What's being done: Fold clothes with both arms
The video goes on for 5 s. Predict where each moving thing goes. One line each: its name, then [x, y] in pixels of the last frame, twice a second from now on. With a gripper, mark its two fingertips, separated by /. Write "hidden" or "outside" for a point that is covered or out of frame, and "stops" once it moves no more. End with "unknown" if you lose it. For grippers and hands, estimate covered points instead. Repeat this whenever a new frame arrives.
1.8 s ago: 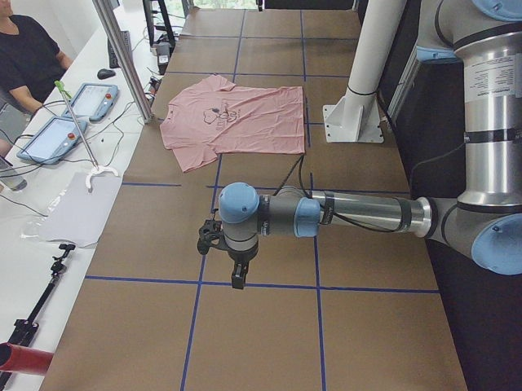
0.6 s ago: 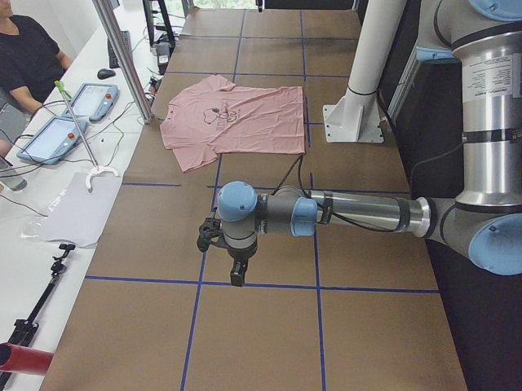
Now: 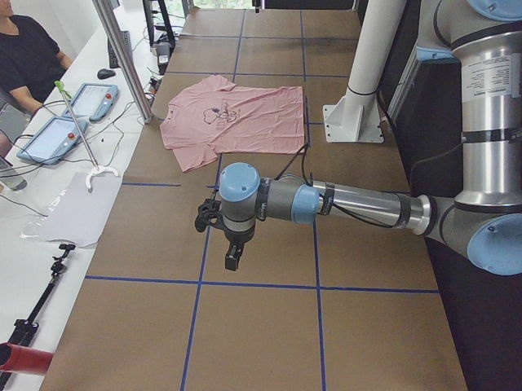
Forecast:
robot's left gripper: [235, 267]/[245, 240] [232, 259]/[243, 232] [232, 254]/[243, 227] [232, 255]/[243, 229] [232, 257]/[243, 230] [232, 257]/[243, 230] [231, 256]/[243, 229] stops
robot's right gripper: [258, 15]/[255, 9] [243, 25]/[241, 19] [220, 47]/[222, 41] [212, 67]/[217, 61] [214, 75]/[219, 68] [215, 77]/[219, 71] [214, 78]/[217, 73] [215, 77]/[217, 74] [214, 75]/[214, 75] [214, 83]/[214, 83] [208, 93]/[208, 93]

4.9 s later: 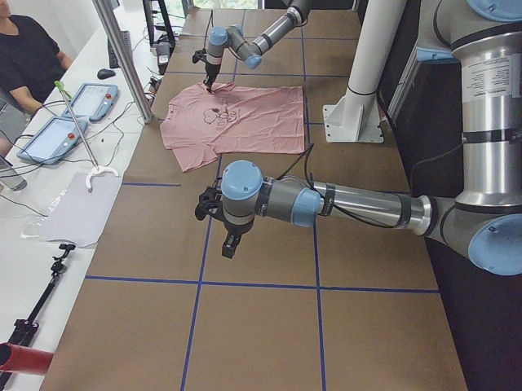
robot's left gripper: [231, 252]/[243, 226] [231, 252]/[243, 226] [232, 252]/[243, 226] [232, 247]/[244, 221] [218, 216]/[230, 192] [202, 181]/[209, 160] [188, 174]/[191, 156] [183, 171]/[185, 158] [184, 172]/[186, 162] [186, 174]/[187, 165] [186, 174]/[187, 168]
robot's right gripper: [210, 92]/[210, 92] [204, 94]/[204, 94] [201, 92]/[201, 92] [197, 93]/[201, 88] [197, 83]/[204, 76] [207, 60]/[214, 55] [220, 46]/[225, 42] [230, 41]/[234, 37] stops

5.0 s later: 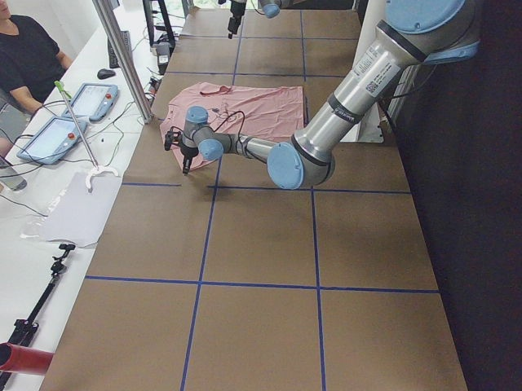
robot's left gripper: [186, 174]/[187, 168] [185, 163]/[185, 163] [193, 139]/[193, 139] [198, 127]/[198, 127] [191, 130]/[191, 130] [189, 131]/[189, 131] [200, 127]/[200, 126] [208, 120]/[208, 111] [228, 128]/[228, 117] [231, 133]/[231, 122] [231, 134]/[232, 122]
robot's right gripper: [230, 41]/[235, 37] [230, 40]/[235, 37] [230, 40]/[234, 37] [229, 41]/[234, 37] [228, 40]/[233, 36] [228, 39]/[232, 36] [228, 40]/[232, 36] [228, 49]/[235, 47] [258, 80]/[267, 75] [285, 92]/[294, 87] [292, 92]/[300, 87]

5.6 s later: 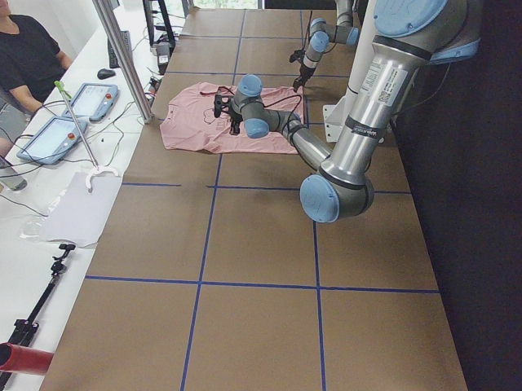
robot's left gripper: [232, 134]/[232, 122] [232, 134]/[232, 122] [232, 133]/[232, 122] [232, 133]/[232, 121] [259, 137]/[257, 126] [291, 144]/[287, 134] [301, 151]/[297, 142] [305, 155]/[301, 147] [307, 155]/[303, 147] [306, 154]/[304, 149] [305, 150]/[305, 150]

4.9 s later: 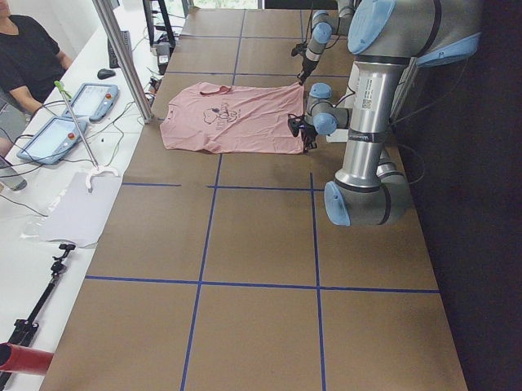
pink printed T-shirt: [234, 119] [240, 118] [246, 117] [240, 117] [231, 119] [223, 120] stops
robot's left gripper: [305, 153]/[304, 150] [308, 141]/[308, 140] [325, 126]/[325, 126] [297, 118]/[297, 118] [247, 132]/[247, 132] [211, 139]/[211, 139] [199, 137]/[199, 137] [195, 142]/[195, 142] [195, 145]/[195, 145] [196, 143]/[195, 140] [196, 143]/[196, 138]
robot's right gripper: [301, 86]/[301, 86] [303, 86]/[303, 86] [309, 78]/[310, 78] [287, 73]/[287, 73] [246, 75]/[246, 75] [216, 76]/[216, 76] [211, 78]/[211, 78] [210, 81]/[210, 80] [205, 84]/[210, 79] [221, 75]/[227, 71] [245, 82]/[253, 78]

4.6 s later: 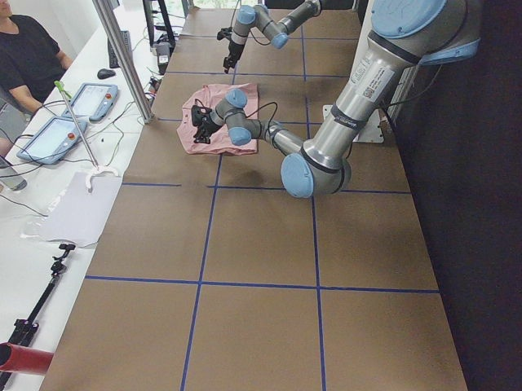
pink printed T-shirt: [220, 120] [220, 120] [220, 120] [220, 120] [222, 119] [224, 117] [257, 106] [270, 101] stops
robot's left gripper: [196, 143]/[195, 139] [196, 143]/[196, 138] [197, 143]/[196, 138] [196, 143]/[196, 139] [197, 145]/[196, 140] [197, 145]/[196, 141] [207, 134]/[207, 129] [229, 124]/[228, 118] [262, 126]/[259, 116] [284, 134]/[279, 123] [286, 139]/[280, 130]
robot's right gripper: [226, 75]/[232, 70] [247, 84]/[255, 79] [252, 88]/[259, 84] [253, 89]/[260, 85] [256, 88]/[257, 88] [261, 82]/[261, 82] [298, 73]/[298, 72] [325, 73]/[327, 70] [294, 66]/[304, 61] [264, 55]/[276, 53] [260, 53]/[272, 52]

